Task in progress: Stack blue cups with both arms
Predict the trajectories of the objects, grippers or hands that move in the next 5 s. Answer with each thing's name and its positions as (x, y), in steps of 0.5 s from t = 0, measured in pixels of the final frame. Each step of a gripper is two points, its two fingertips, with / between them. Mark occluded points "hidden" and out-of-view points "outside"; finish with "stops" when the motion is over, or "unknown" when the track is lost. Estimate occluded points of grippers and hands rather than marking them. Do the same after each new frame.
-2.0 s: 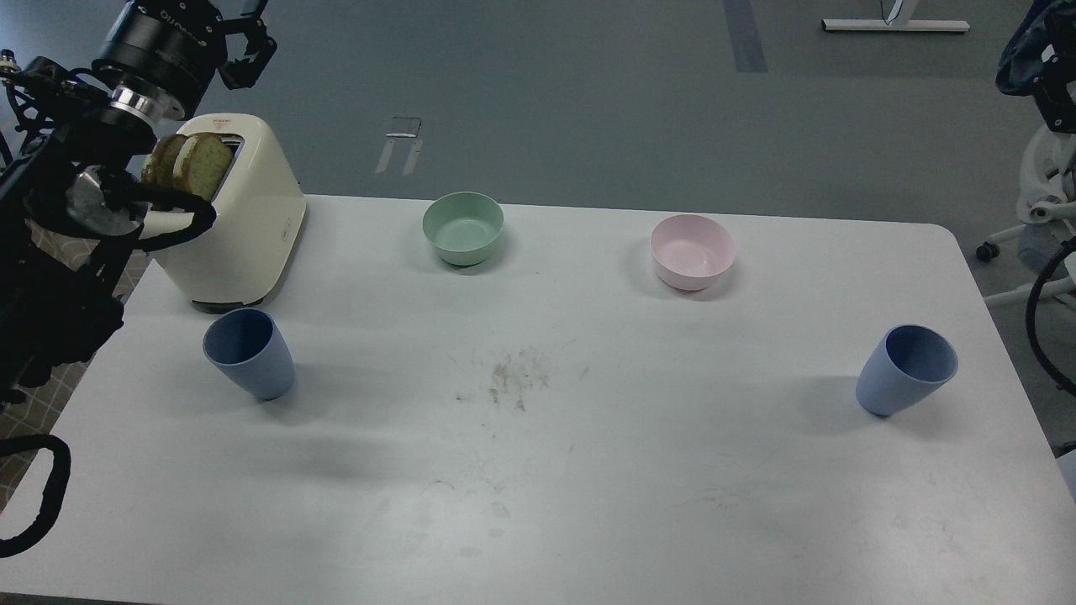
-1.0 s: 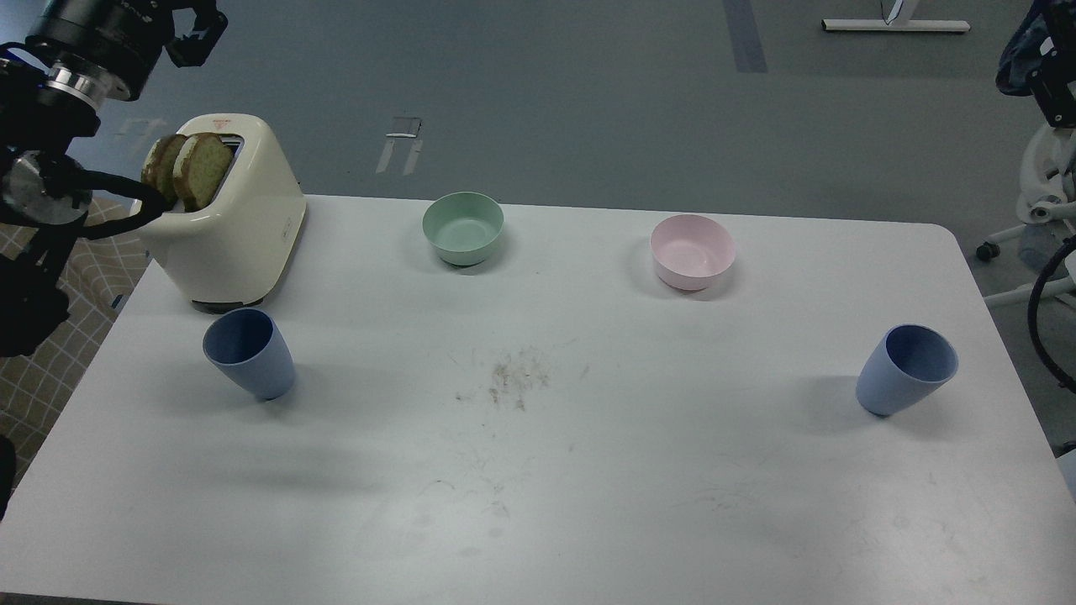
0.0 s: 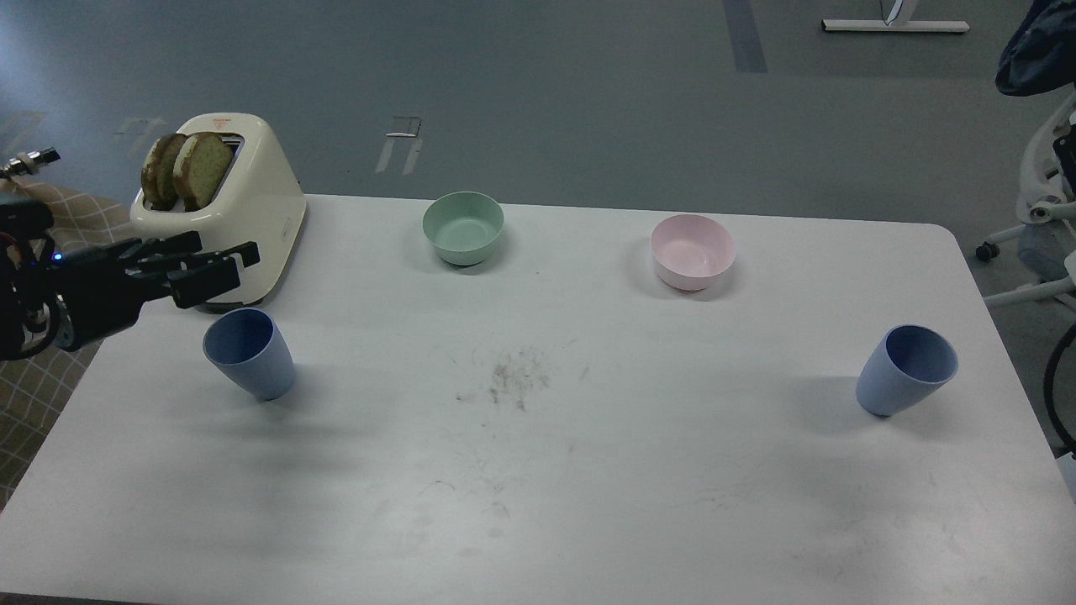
blue cup: (250, 353) (250, 353) (246, 356) (255, 291) (358, 267) (454, 294) (532, 317) (534, 329) (543, 331) stops
robot's left gripper: (253, 260)/(198, 248) (232, 339)/(182, 326) (216, 329)/(208, 328) (221, 266)/(221, 266) (431, 219)/(431, 219) (523, 270)/(523, 270) (520, 281)/(520, 281) (533, 302)/(533, 302) (533, 292)/(526, 285) (502, 86)/(461, 97) outside

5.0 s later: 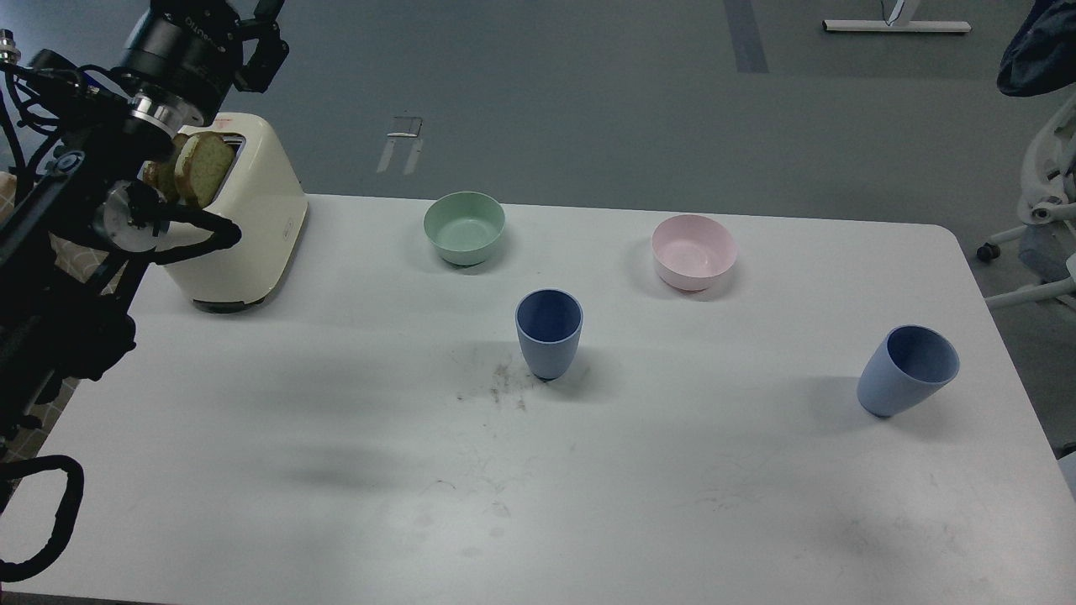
blue cup: (906, 370) (906, 370) (906, 370) (906, 370) (903, 371) (900, 372) (891, 362) (874, 156) (628, 116) (571, 189) (559, 247)
robot's left gripper: outside outside/(299, 7) outside/(304, 6) outside/(303, 8) outside/(305, 1) outside/(304, 4) outside/(302, 3) outside/(301, 1) outside stops
robot's right gripper: outside (1041, 133)/outside (977, 290)/(1046, 304) (948, 327)/(1009, 332) (913, 341)/(966, 344) (906, 346)/(938, 346) (922, 351)/(922, 351) (916, 143)/(916, 143) (659, 84)/(659, 84) (549, 174)/(549, 174) (576, 216)/(576, 216)

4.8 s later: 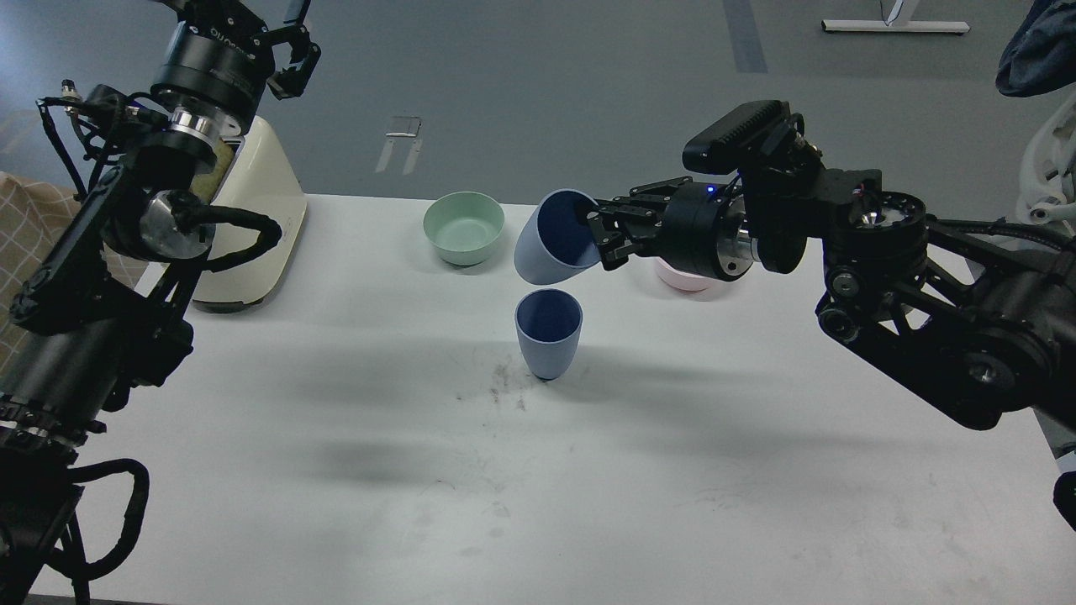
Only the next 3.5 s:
blue cup: (558, 237) (562, 269) (565, 287) (565, 289) (539, 300) stops
robot's right gripper: (577, 211)/(577, 211) (579, 243)/(579, 243) (584, 263)/(584, 263) (584, 264)/(584, 264) (582, 269)/(587, 266) (581, 236)/(597, 228) (591, 127)/(647, 116) outside

